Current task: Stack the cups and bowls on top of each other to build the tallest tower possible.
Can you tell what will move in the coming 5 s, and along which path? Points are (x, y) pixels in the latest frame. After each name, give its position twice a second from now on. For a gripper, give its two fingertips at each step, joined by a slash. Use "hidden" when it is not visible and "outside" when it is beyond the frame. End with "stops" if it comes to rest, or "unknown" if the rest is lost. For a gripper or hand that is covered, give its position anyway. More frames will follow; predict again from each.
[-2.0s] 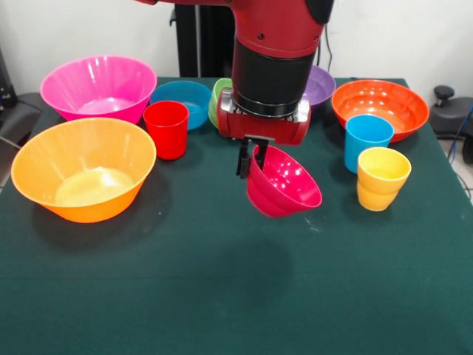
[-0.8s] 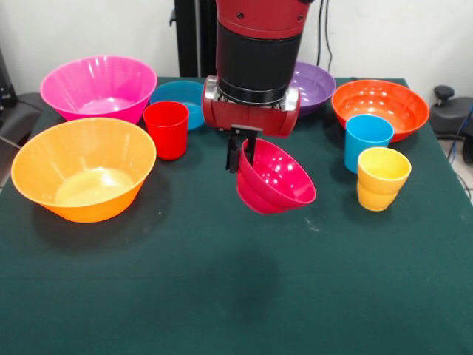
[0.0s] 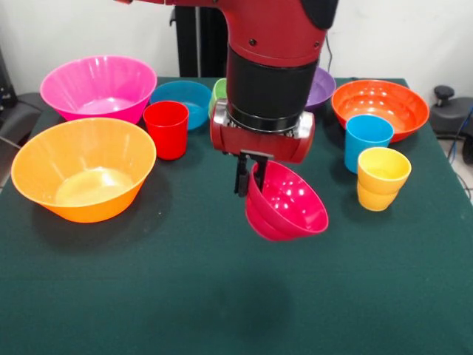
small magenta bowl: (285, 203) (298, 212) (315, 214) (349, 203) (364, 205) (362, 210) (358, 230) (365, 246) (385, 246) (394, 245) (396, 243)
gripper: (251, 198)/(251, 198) (264, 208)/(264, 208) (280, 210)/(280, 210) (314, 199)/(314, 199) (329, 199)/(329, 199) (327, 201)/(327, 201) (323, 221)/(323, 221) (325, 241)/(325, 241) (347, 240)/(347, 240) (362, 239)/(362, 239) (361, 238)/(361, 238)

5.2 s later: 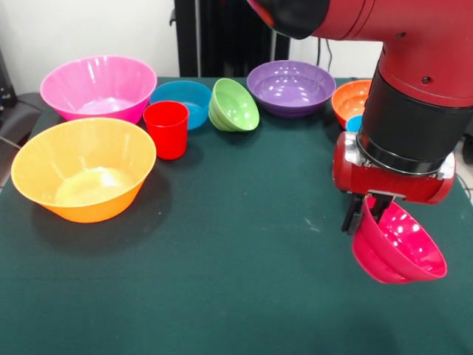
small magenta bowl: (396, 242) (404, 228) (415, 220) (426, 217) (415, 232) (400, 232) (395, 231) (384, 234) (381, 240) (378, 241) (374, 241)
gripper: (361, 237)/(361, 237) (367, 224)/(367, 224) (378, 207)/(378, 207) (390, 211)/(390, 211) (381, 227)/(381, 227) (365, 227)/(365, 227) (361, 226)/(361, 226) (350, 228)/(350, 228) (348, 235)/(348, 235) (344, 235)/(344, 235) (341, 235)/(341, 235)

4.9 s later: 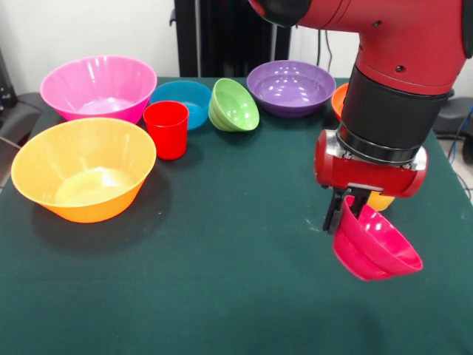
small magenta bowl: (374, 241) (373, 241) (378, 244) (383, 247) (389, 247) (392, 247) (391, 252) (388, 257) (386, 263) (385, 268) (385, 272)
gripper: (341, 235)/(341, 235) (340, 235)/(340, 235) (344, 237)/(344, 237) (350, 242)/(350, 242) (356, 241)/(356, 241) (360, 241)/(360, 241) (358, 248)/(358, 248) (356, 252)/(356, 252) (354, 259)/(354, 259) (353, 264)/(353, 264) (354, 268)/(354, 268)

